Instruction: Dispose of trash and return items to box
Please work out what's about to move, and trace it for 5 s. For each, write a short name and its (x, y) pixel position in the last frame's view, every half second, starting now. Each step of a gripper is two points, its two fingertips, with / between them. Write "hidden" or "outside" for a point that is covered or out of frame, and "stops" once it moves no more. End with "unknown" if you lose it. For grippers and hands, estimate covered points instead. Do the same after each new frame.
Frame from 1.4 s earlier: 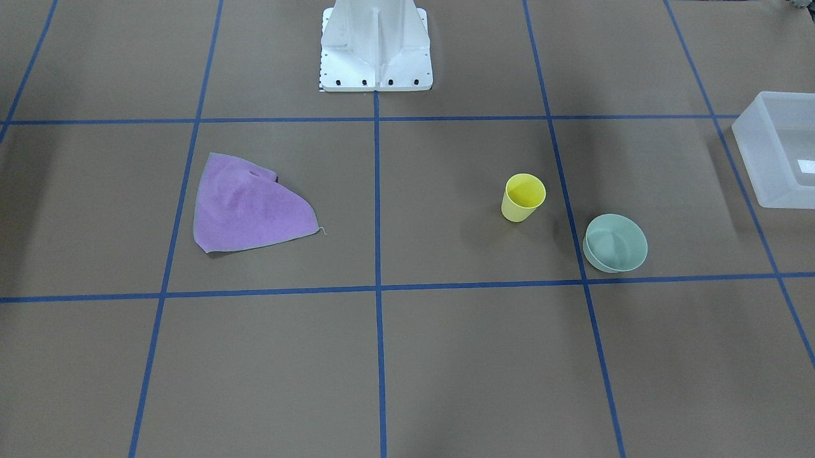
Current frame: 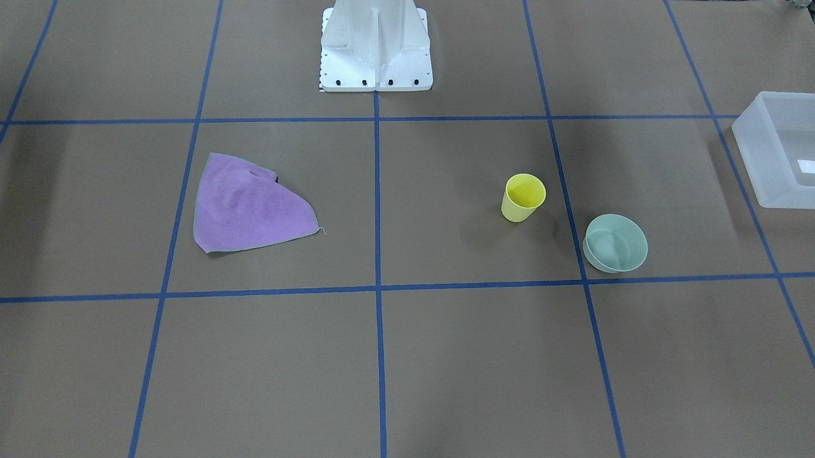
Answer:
pale green bowl: (615, 243) (615, 243) (615, 243) (614, 243) (613, 244) (643, 238) (718, 221) (786, 206) hidden hidden hidden
robot's left gripper: outside (759, 202)/(719, 209) (685, 230)/(653, 239) (650, 240)/(619, 248) (637, 241)/(618, 246) (630, 227)/(630, 228) (698, 216)/(698, 216) outside outside outside outside

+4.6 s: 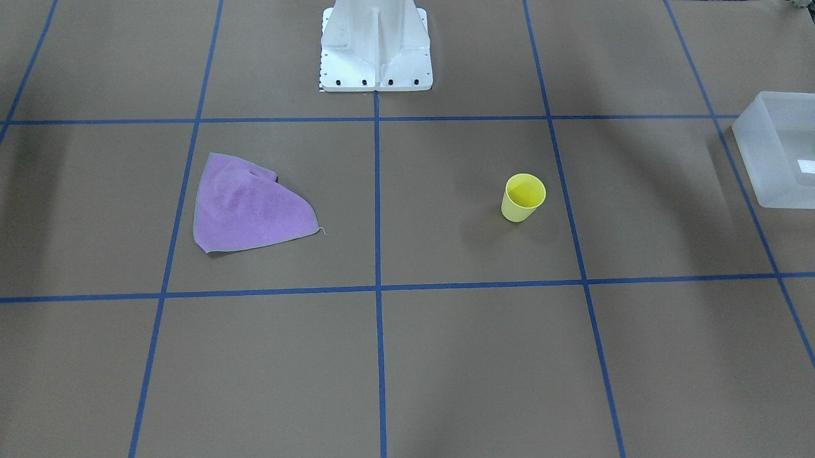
robot's left gripper: outside outside outside outside outside outside outside outside (754, 192)/(722, 202) (736, 196)/(703, 205) (726, 197)/(693, 206)
robot's right gripper: outside outside outside outside outside outside (45, 185)/outside (171, 180)/(124, 186) (239, 175)/(193, 183) (263, 166)/(220, 175) (254, 176)/(222, 182)

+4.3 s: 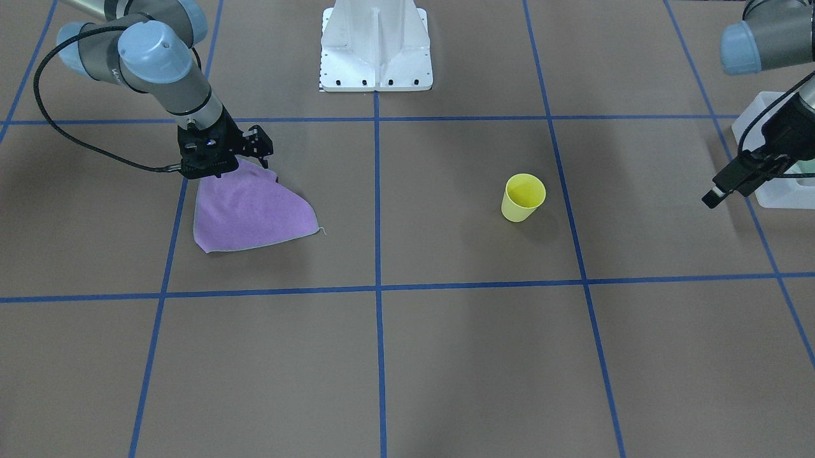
purple cloth: (247, 209) (246, 210) (244, 212) (237, 213) (191, 207) (144, 202) (96, 199) (47, 195) hidden hidden hidden
yellow cup: (522, 197) (522, 197) (522, 197) (522, 197) (522, 197) (521, 197) (520, 197) (519, 197) (539, 198) (565, 199) (646, 191)
robot's left gripper: (739, 195)/(707, 205) (730, 197)/(697, 206) (720, 198)/(686, 208) (686, 197)/(651, 204) (608, 183)/(573, 187) (573, 180)/(538, 184) (557, 187)/(525, 191) (540, 193)/(530, 195) (518, 183)/(517, 183) (536, 181)/(535, 182) (674, 200)/(673, 200)
robot's right gripper: (260, 168)/(216, 176) (261, 171)/(220, 178) (237, 184)/(228, 185) (222, 176)/(221, 177) (173, 166)/(172, 166) (117, 173)/(116, 173) (67, 172)/(66, 172) (4, 161)/(2, 161) outside outside outside

